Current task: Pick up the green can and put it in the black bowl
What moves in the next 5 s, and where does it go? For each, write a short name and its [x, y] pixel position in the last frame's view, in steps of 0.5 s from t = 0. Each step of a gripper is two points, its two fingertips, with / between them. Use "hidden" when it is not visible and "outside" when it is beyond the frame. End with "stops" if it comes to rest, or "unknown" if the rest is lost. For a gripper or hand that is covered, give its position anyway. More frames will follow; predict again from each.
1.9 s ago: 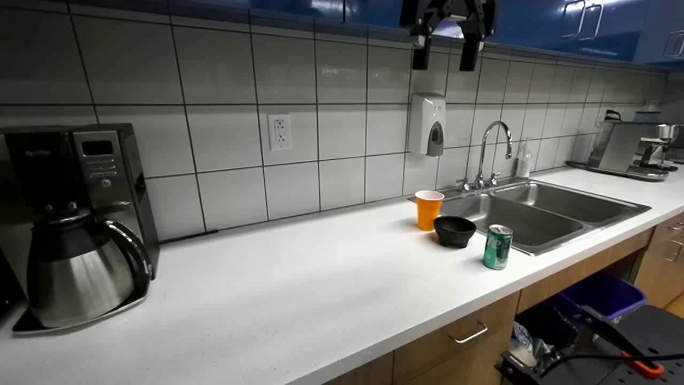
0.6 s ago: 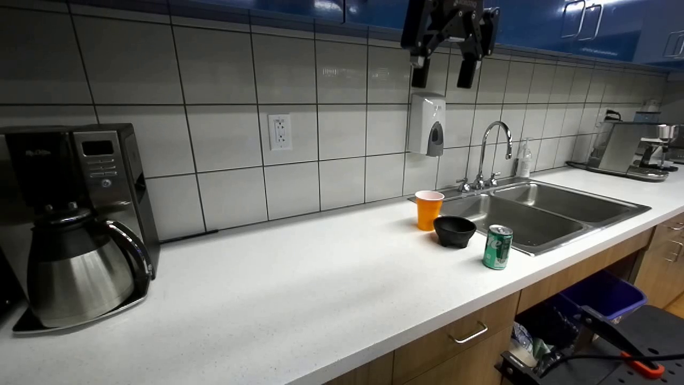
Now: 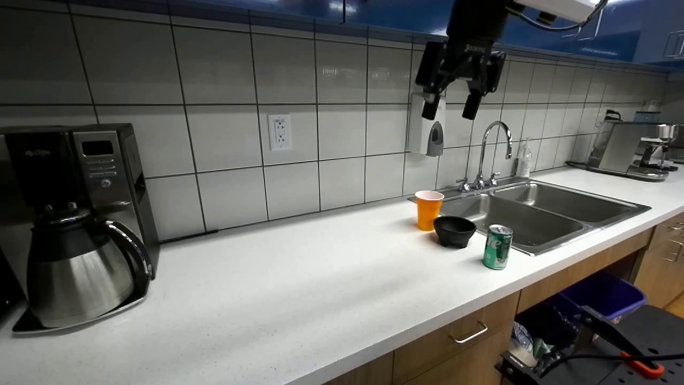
gripper: [464, 117]/[429, 118] [475, 130]/[441, 133] [481, 144]/[449, 149] [494, 157]/[462, 164] [510, 172]/[478, 178] [523, 187]/[490, 193] [529, 198]/[496, 203] [529, 211]/[496, 216] [527, 223]/[493, 227] [526, 231]/[493, 236] [519, 237]/[488, 242]

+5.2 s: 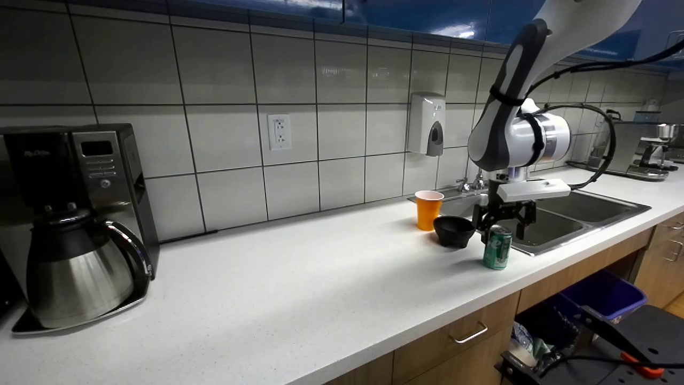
green can: [497, 247] [497, 247] [498, 247] [497, 246] [496, 238] [495, 224] [491, 214] [484, 209] [475, 205] [464, 204] [455, 206]
gripper: [518, 239]/[487, 244] [518, 240]/[487, 245] [510, 244]/[489, 247] [510, 243]/[489, 247] [508, 234]/[487, 237] [507, 221]/[486, 224] [506, 210]/[485, 212] [500, 205]/[478, 207] [487, 203]/[466, 204] [475, 203]/[454, 204] [467, 206]/[447, 206]

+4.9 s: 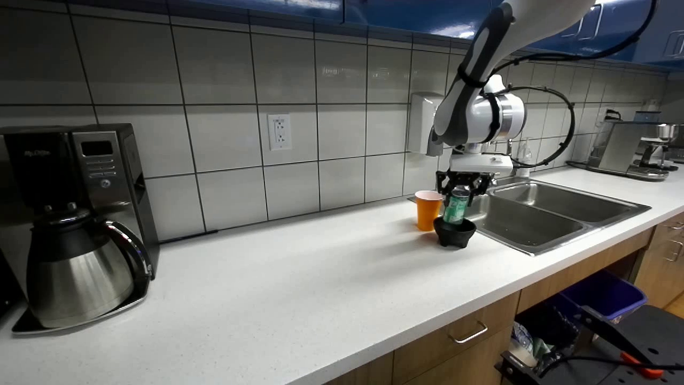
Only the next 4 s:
green can: [455, 205] [455, 211] [454, 218] [453, 224] stops
gripper: [468, 206]/[447, 206] [466, 210]/[447, 210] [465, 213]/[446, 214] [470, 208]/[441, 208] [472, 206]/[443, 206] [486, 208]/[455, 209] [509, 209]/[476, 210] [530, 200]/[496, 204] [535, 166]/[505, 172]

